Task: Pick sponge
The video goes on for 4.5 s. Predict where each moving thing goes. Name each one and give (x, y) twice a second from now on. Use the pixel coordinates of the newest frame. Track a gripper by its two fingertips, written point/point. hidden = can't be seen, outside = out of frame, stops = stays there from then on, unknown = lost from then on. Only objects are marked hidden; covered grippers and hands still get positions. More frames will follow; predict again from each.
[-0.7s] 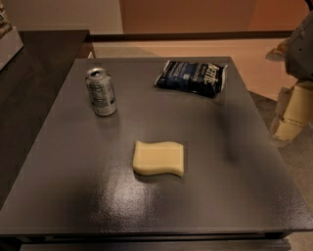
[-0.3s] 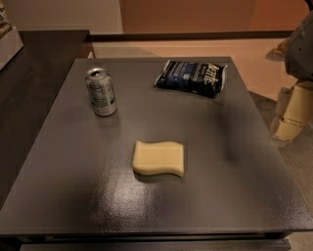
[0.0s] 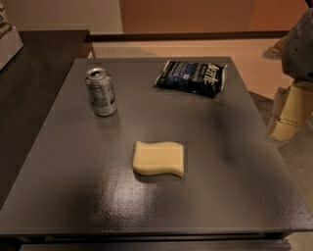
yellow sponge: (158, 158) (158, 158) (158, 158) (158, 158) (158, 158) (158, 159) (158, 159) (157, 164) (160, 147) (164, 132)
robot gripper with tan fingers: (274, 144)/(266, 55) (241, 150)/(233, 63) (214, 161)/(205, 76) (194, 175)/(185, 92) (183, 190)/(176, 108) (175, 195)/(170, 125) (169, 185)/(166, 141) (169, 176)/(167, 149) (173, 159)/(172, 133) (177, 143)/(176, 118)

